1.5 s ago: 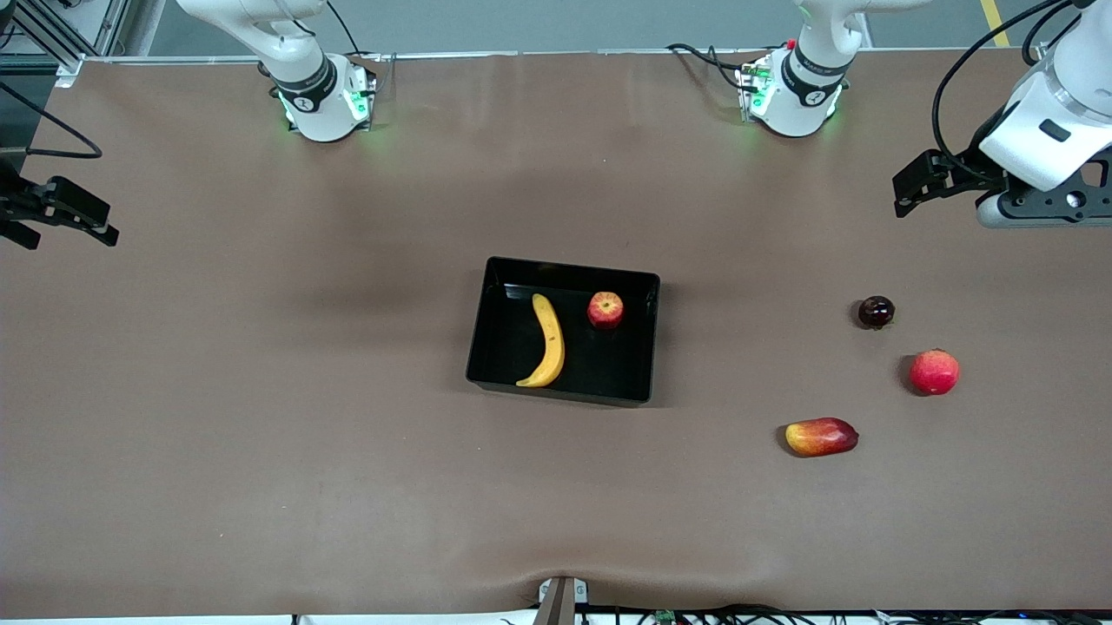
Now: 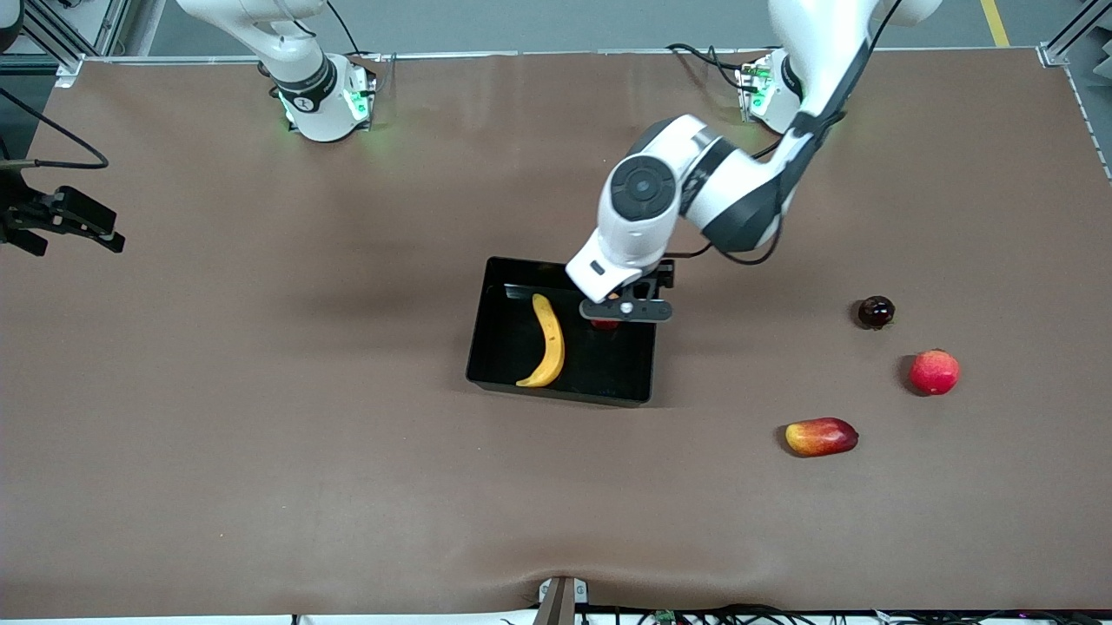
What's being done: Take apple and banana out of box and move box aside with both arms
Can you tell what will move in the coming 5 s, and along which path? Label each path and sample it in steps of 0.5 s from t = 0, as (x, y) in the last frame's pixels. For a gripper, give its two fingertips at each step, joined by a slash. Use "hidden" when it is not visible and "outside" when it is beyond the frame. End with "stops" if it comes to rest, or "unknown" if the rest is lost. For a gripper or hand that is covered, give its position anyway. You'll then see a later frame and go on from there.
red-yellow apple: (605, 309) (605, 309) hidden hidden hidden (825, 356) stops
robot's left gripper: (594, 285)/(646, 288) (577, 302)/(624, 298) (584, 307)/(621, 303) (581, 317)/(615, 314) (664, 337)/(704, 332) (796, 349)/(836, 347) (821, 352)/(856, 351) (811, 350)/(845, 349) (825, 359)/(877, 358) (763, 315)/(823, 321) (624, 282)/(678, 290)
robot's right gripper: (47, 249)/(119, 246) (48, 249)/(119, 246) (50, 251)/(121, 248) (55, 254)/(126, 250) (66, 257)/(136, 253) (75, 258)/(145, 253) stops

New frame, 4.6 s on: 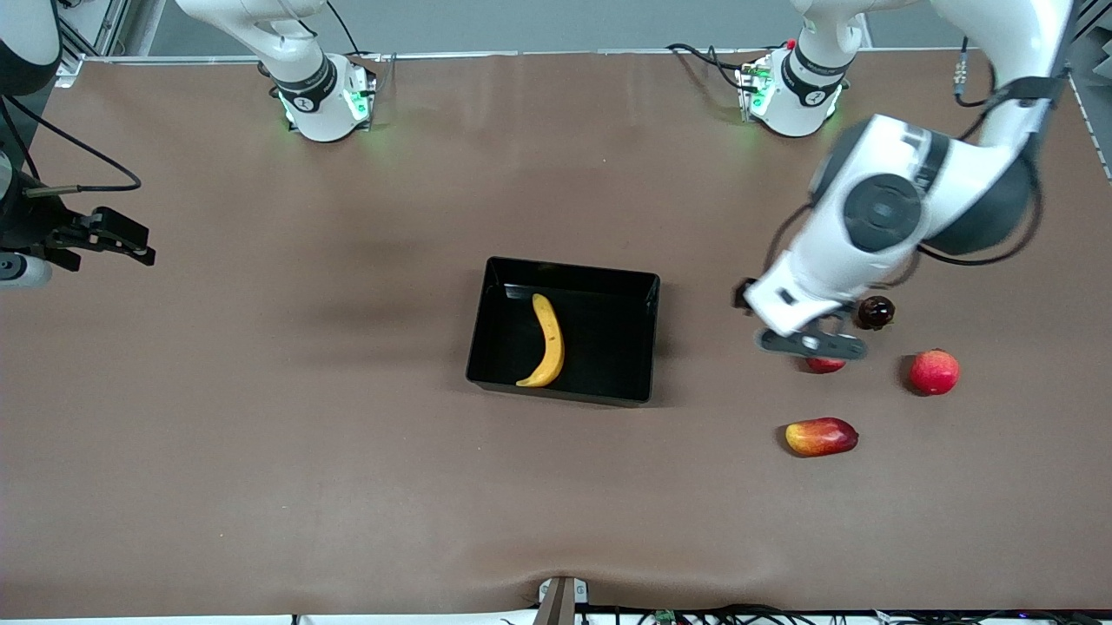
yellow banana: (547, 342) (547, 342) (547, 342) (547, 342) (547, 342) (537, 343) (530, 346) (547, 352) (638, 382) (759, 411) (857, 439)
robot's left gripper: (750, 311)/(810, 317) (608, 280)/(662, 289) (530, 287)/(578, 293) (513, 302)/(558, 309) (516, 322)/(561, 325) (519, 324)/(550, 326) (530, 336)/(548, 336) (547, 336)/(567, 335) (638, 356)/(660, 353) (753, 382)/(776, 380) (858, 421)/(881, 418)
robot's right gripper: (81, 264)/(150, 259) (78, 265)/(147, 260) (70, 267)/(141, 262) (71, 267)/(142, 263) (88, 271)/(156, 265) (121, 276)/(185, 269) (180, 275)/(235, 273) (275, 284)/(327, 282) (377, 307)/(427, 305) (428, 320)/(476, 318) (473, 319)/(499, 319)

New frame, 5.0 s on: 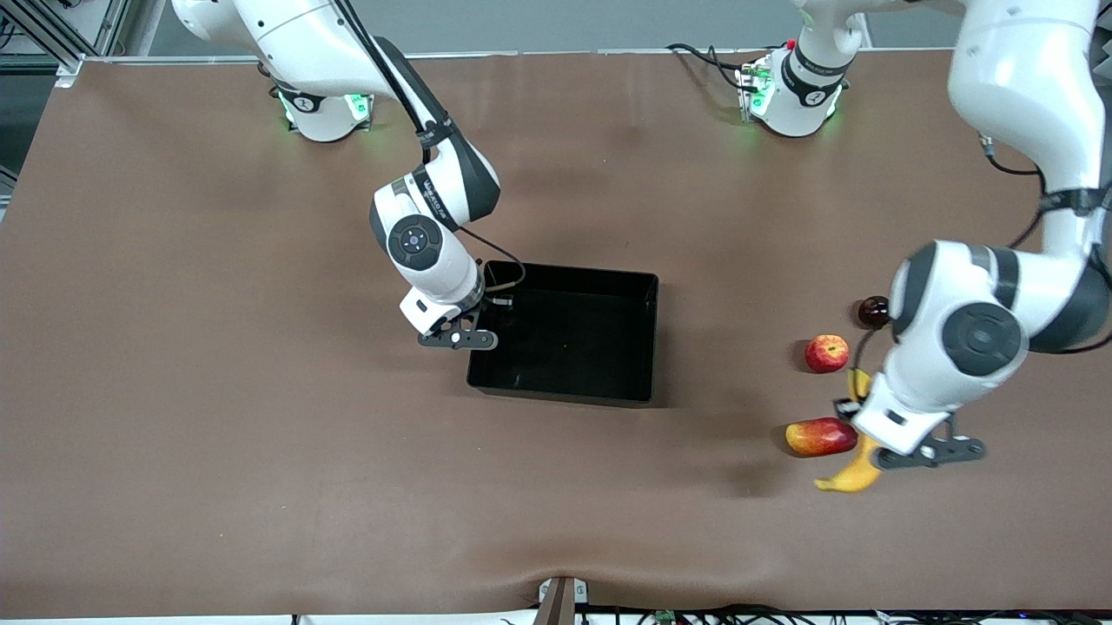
yellow banana: (857, 439) (876, 444) (886, 443) (876, 431) stops
black box: (563, 333) (540, 342) (500, 355) (395, 371) (266, 368) (242, 362) stops
robot's left gripper: (856, 420)/(879, 418) (892, 446)/(912, 441) (874, 426)/(891, 420) (869, 417)/(905, 405) (908, 401)/(964, 385) (932, 369)/(995, 351) (960, 335)/(1032, 319) (975, 281)/(1054, 273) (972, 220)/(1054, 218) (980, 207)/(1059, 203) (983, 197)/(1060, 194)
robot's right gripper: (473, 318)/(499, 319) (477, 324)/(479, 324) (421, 333)/(424, 334) (314, 355)/(317, 356) (176, 355)/(179, 355) (163, 353)/(165, 353) (148, 360)/(162, 360) (84, 399)/(136, 390) (117, 381)/(174, 375) (69, 285)/(138, 284) (18, 199)/(95, 199)

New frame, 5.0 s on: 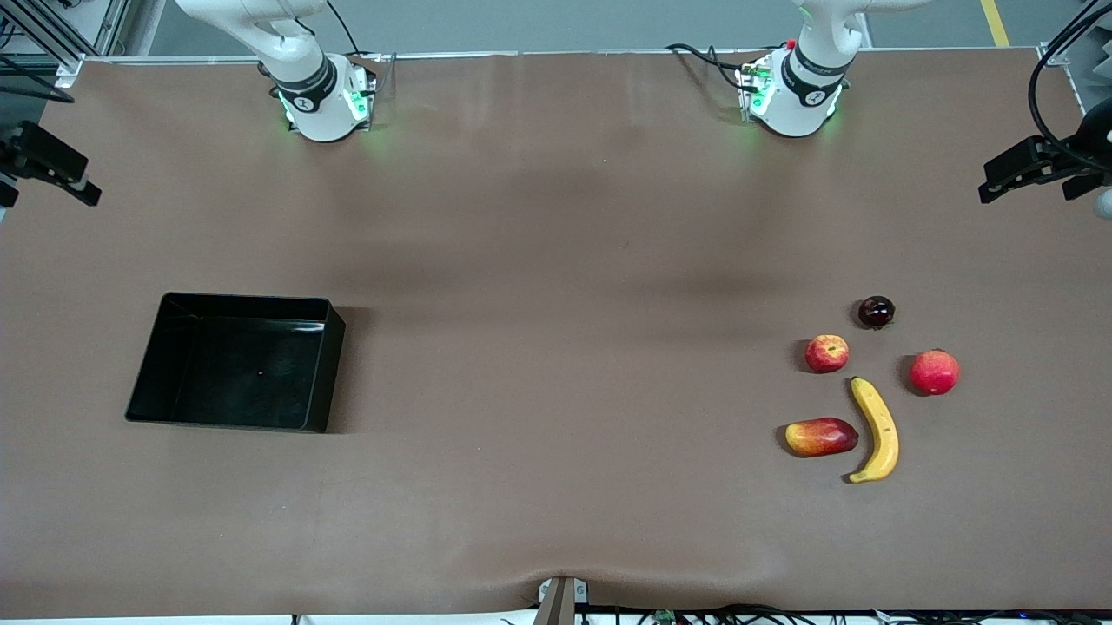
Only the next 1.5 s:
robot's left gripper: (983, 198)/(1060, 194) (948, 221)/(1023, 221) stops
robot's right gripper: (19, 200)/(95, 200) (44, 211)/(118, 212) stops

